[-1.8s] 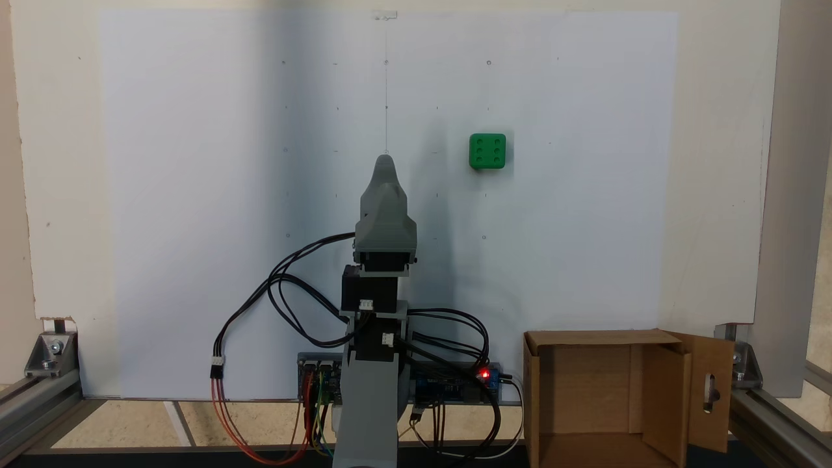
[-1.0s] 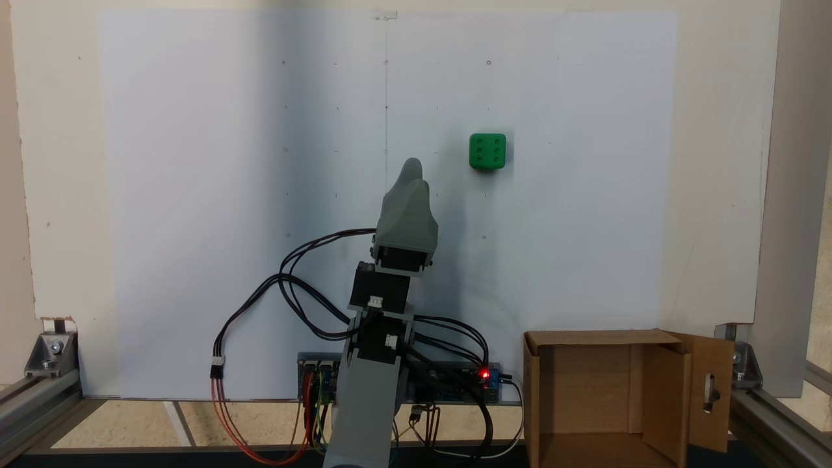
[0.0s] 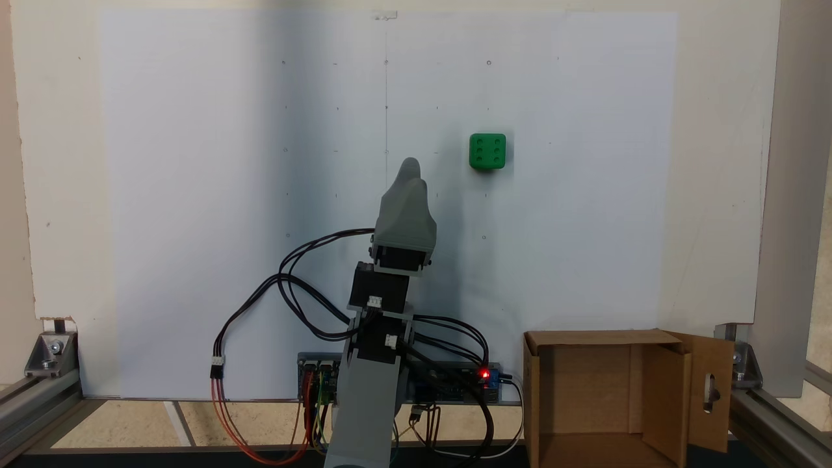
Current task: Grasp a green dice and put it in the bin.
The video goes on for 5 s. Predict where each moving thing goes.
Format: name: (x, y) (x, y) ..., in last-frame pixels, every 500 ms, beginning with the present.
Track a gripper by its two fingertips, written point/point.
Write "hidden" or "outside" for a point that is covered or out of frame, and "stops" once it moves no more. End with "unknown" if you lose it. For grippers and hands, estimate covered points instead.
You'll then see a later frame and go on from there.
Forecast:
gripper: (401, 221)/(400, 191) (394, 220)/(393, 190) (391, 155)/(389, 157) (419, 113)/(409, 139) (464, 132)/(450, 187) (469, 113)/(468, 175) (475, 95)/(476, 157) (507, 75)/(503, 136) (516, 74)/(510, 135) stops

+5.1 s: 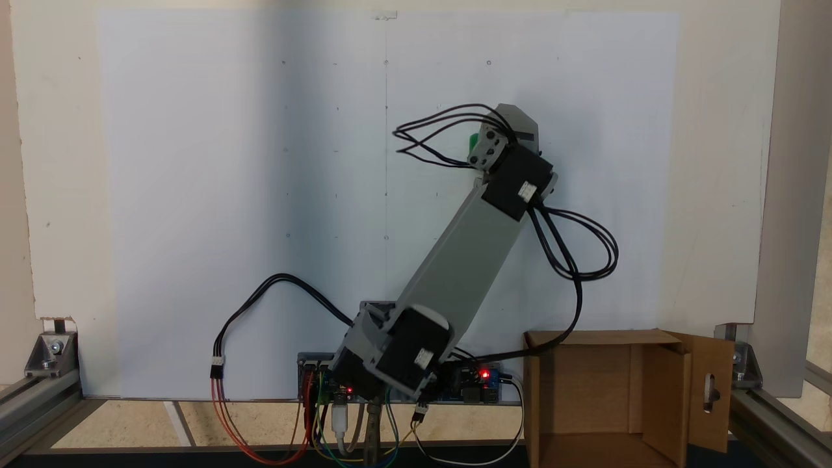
green dice: (487, 151) hidden hidden hidden hidden hidden (601, 394) (617, 390) (625, 385) (612, 382) (612, 382)
gripper: (515, 75)/(509, 130) (507, 86)/(501, 138) (500, 87)/(496, 137) (501, 88)/(497, 131) (500, 104)/(498, 129) (567, 138)/(555, 165) (675, 344)/(645, 351) (669, 396)/(641, 397) (731, 405)/(668, 396) (618, 95)/(566, 133) (392, 107)/(387, 146)

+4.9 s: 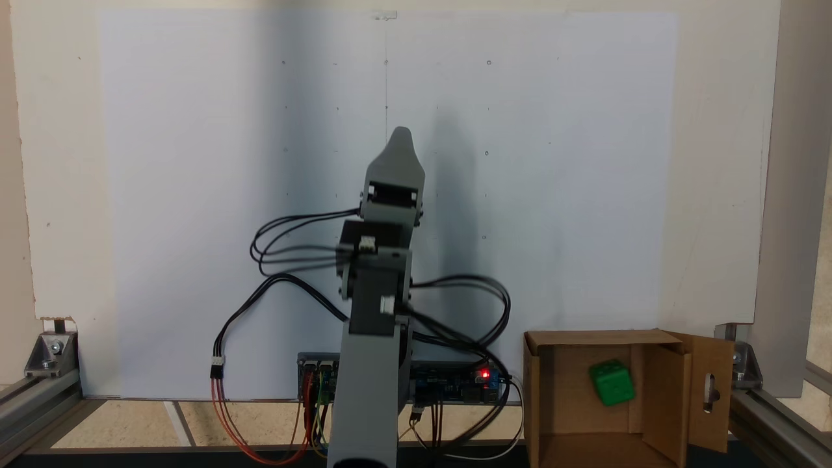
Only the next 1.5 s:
gripper: (391, 95)/(385, 139) (405, 130)/(398, 149) (378, 168)/(377, 168) (384, 240)/(383, 200)

